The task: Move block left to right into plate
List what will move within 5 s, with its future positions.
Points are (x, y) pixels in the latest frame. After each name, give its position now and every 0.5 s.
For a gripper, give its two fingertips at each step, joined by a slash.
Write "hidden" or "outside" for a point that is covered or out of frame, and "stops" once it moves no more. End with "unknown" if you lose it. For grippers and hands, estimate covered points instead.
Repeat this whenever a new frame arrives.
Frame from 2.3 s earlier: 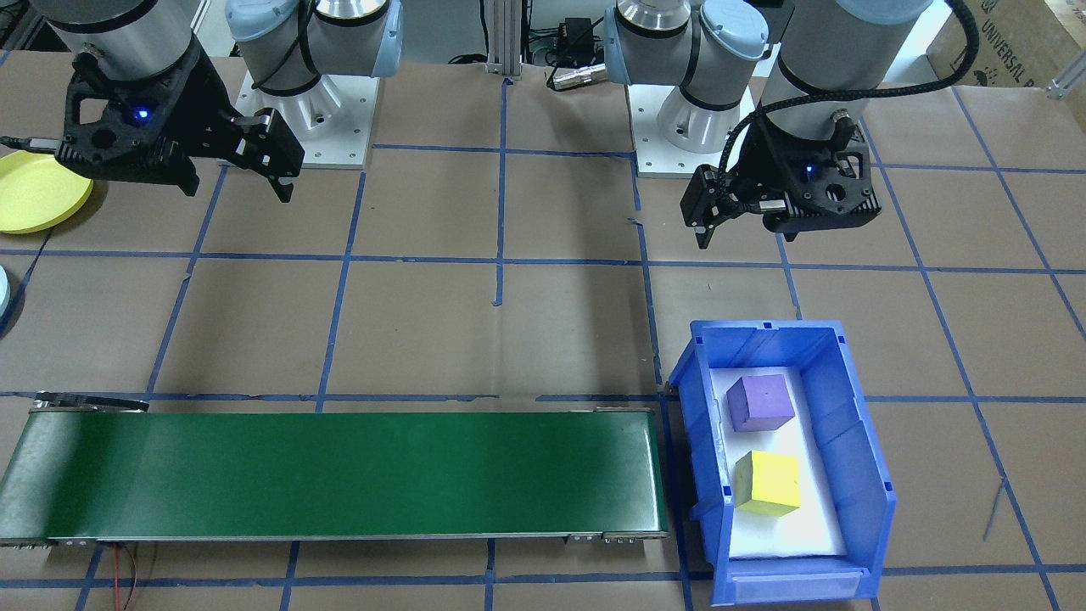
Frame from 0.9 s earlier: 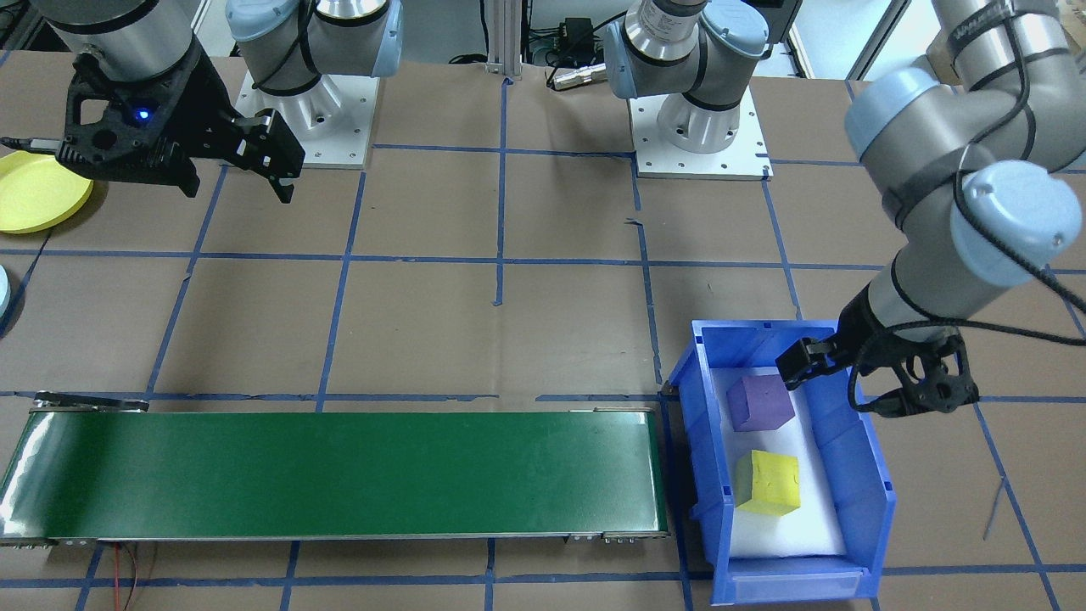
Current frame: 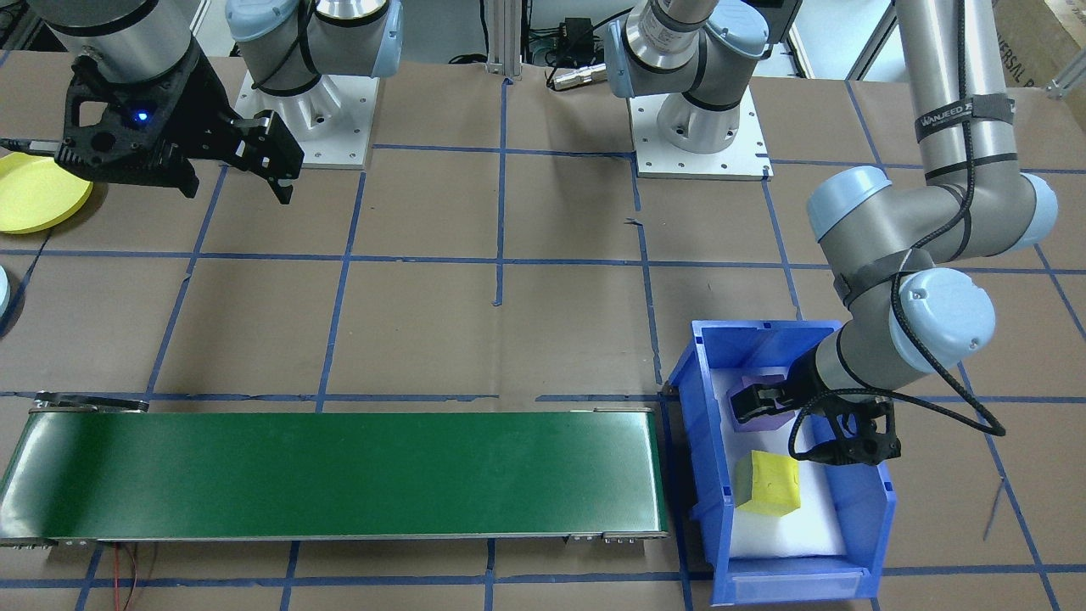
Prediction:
purple cube: (760, 402) (760, 402) (760, 402) (756, 401) (747, 400) (737, 398) (697, 416) (635, 449) (605, 454) (579, 455) (553, 455)
left gripper: (285, 202)/(190, 195) (285, 203)/(190, 196) (285, 203)/(190, 196) (285, 204)/(190, 197) (285, 205)/(191, 198) (285, 205)/(192, 198) (285, 205)/(192, 199) (285, 205)/(192, 199) (282, 205)/(189, 199) (278, 205)/(185, 199) (260, 208)/(167, 200)
right gripper: (738, 417)/(801, 441) (737, 412)/(796, 433) (736, 407)/(790, 424) (731, 401)/(784, 413) (722, 394)/(777, 398) (713, 387)/(770, 383) (671, 404)/(729, 403) (603, 440)/(663, 448) (642, 429)/(709, 433) (697, 410)/(773, 408) (735, 427)/(810, 429)

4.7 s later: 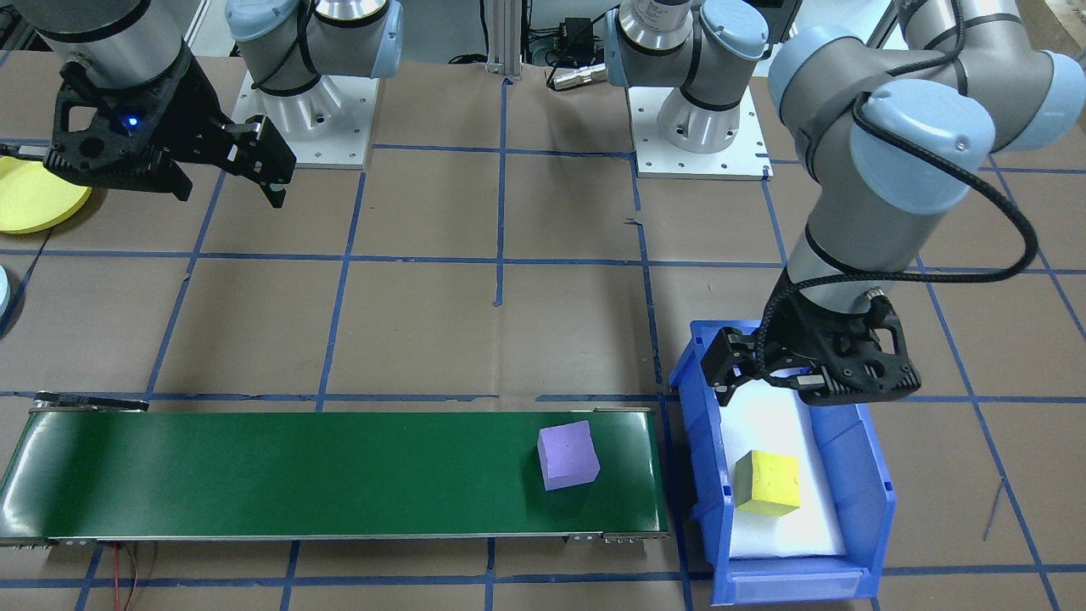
purple cube: (568, 455) (542, 455) (514, 455) (485, 456) (456, 456) (428, 457) (400, 457) (372, 457) (344, 458) (315, 458) (285, 457)
yellow cube: (767, 482) (767, 482) (769, 482) (778, 480) (787, 479) (739, 466) (668, 448) (623, 455) (588, 471) (556, 480) (526, 480)
left gripper: (277, 205)/(183, 199) (248, 210)/(155, 201) (213, 234)/(120, 224) (164, 305)/(70, 299) (114, 375)/(21, 374) (109, 397)/(15, 406) (121, 400)/(26, 420) (117, 401)/(23, 433) (107, 402)/(15, 445) (118, 400)/(37, 456) (154, 394)/(100, 467)
right gripper: (721, 402)/(801, 397) (746, 445)/(817, 453) (764, 474)/(828, 491) (766, 471)/(826, 488) (768, 468)/(825, 485) (717, 453)/(774, 466) (644, 435)/(703, 440) (620, 413)/(683, 414) (615, 391)/(685, 387) (625, 337)/(704, 330) (655, 239)/(747, 233)

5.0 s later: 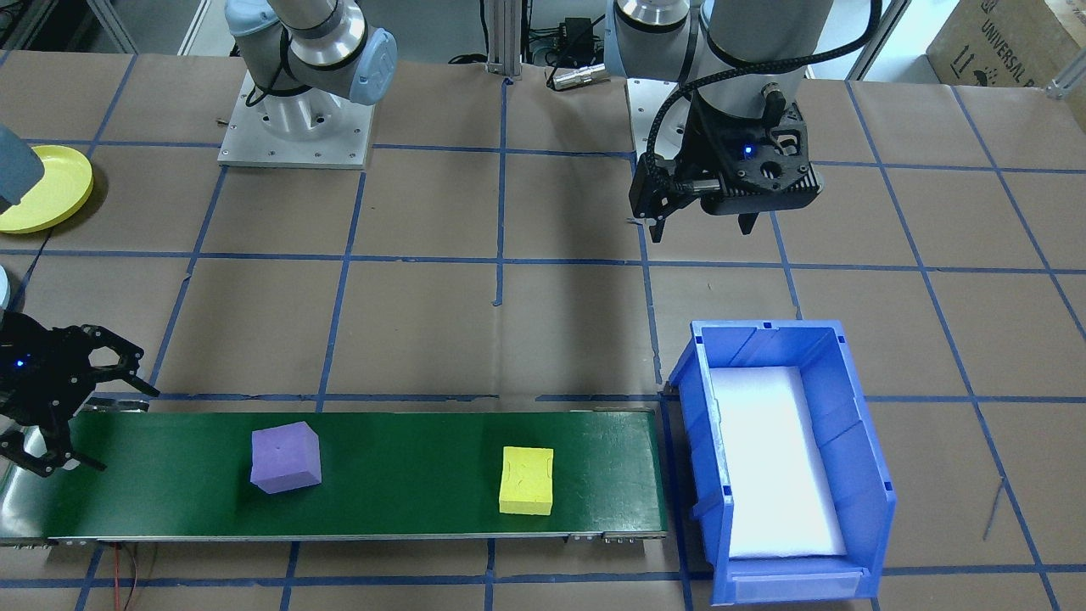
purple cube: (285, 457) (256, 457) (228, 457) (200, 458) (171, 458) hidden hidden hidden hidden hidden hidden
yellow cube: (526, 480) (497, 480) (469, 480) (440, 480) (411, 480) (382, 480) (352, 480) (323, 480) (295, 480) (265, 480) (235, 480)
left gripper: (154, 394)/(100, 467) (168, 403)/(123, 478) (178, 410)/(141, 486) (177, 415)/(147, 489) (176, 419)/(153, 492) outside outside outside outside outside outside
right gripper: (655, 239)/(747, 233) (679, 242)/(770, 234) (695, 245)/(787, 234) (695, 246)/(784, 235) (694, 248)/(782, 236) stops

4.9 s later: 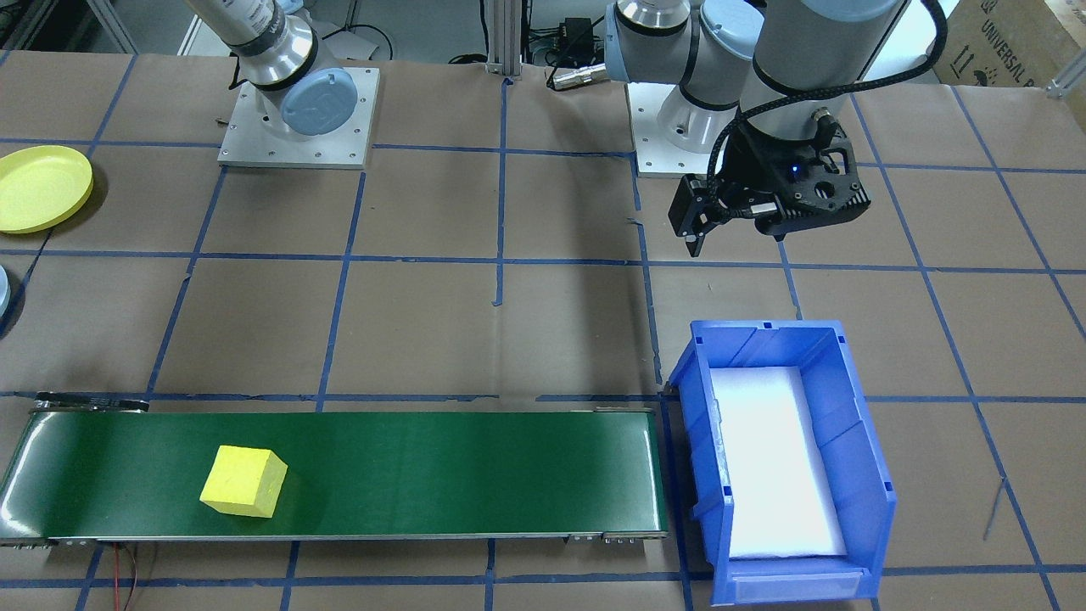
yellow cube: (243, 480) (215, 480) (184, 481) (154, 482) (129, 484) (109, 487) (92, 485) (86, 474) (92, 464) (99, 454) (95, 450)
left gripper: outside (59, 338)/(0, 373) (74, 362)/(19, 410) (91, 390)/(41, 452) (98, 410)/(52, 479) (98, 424)/(53, 496) (96, 434)/(53, 506) (87, 431)/(48, 501) (81, 428)/(50, 492) (74, 425)/(53, 483) (71, 421)/(52, 484)

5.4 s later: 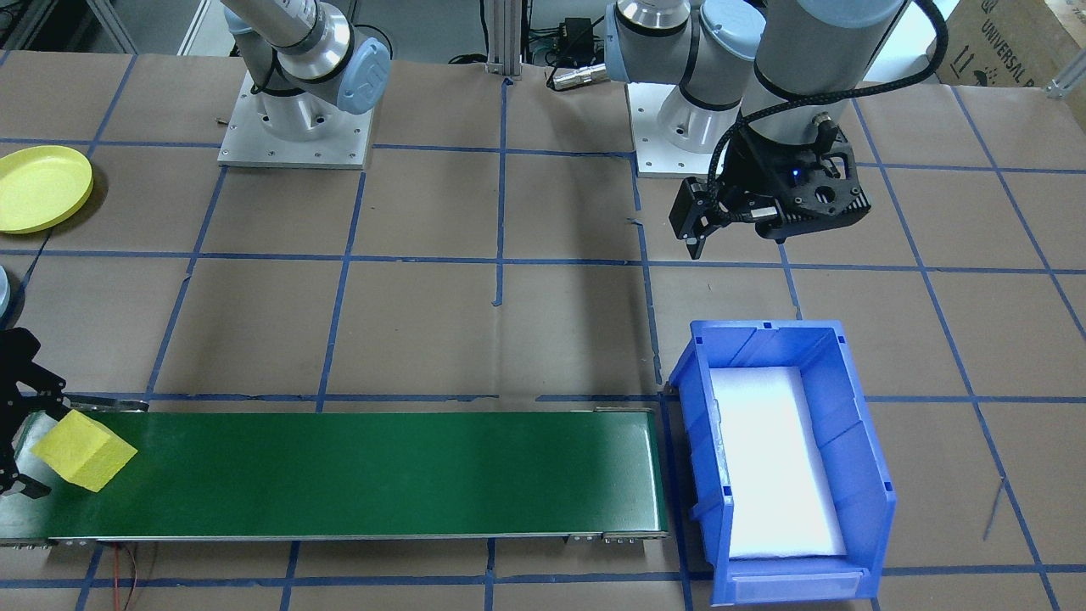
yellow cube: (85, 450) (76, 445) (66, 443) (59, 441) hidden hidden hidden hidden (12, 170) (25, 177) (37, 185)
left gripper: (70, 416)/(47, 492) (86, 405)/(50, 476) (78, 404)/(53, 467) (71, 404)/(54, 463) outside outside outside outside (22, 165)/(0, 180) outside outside

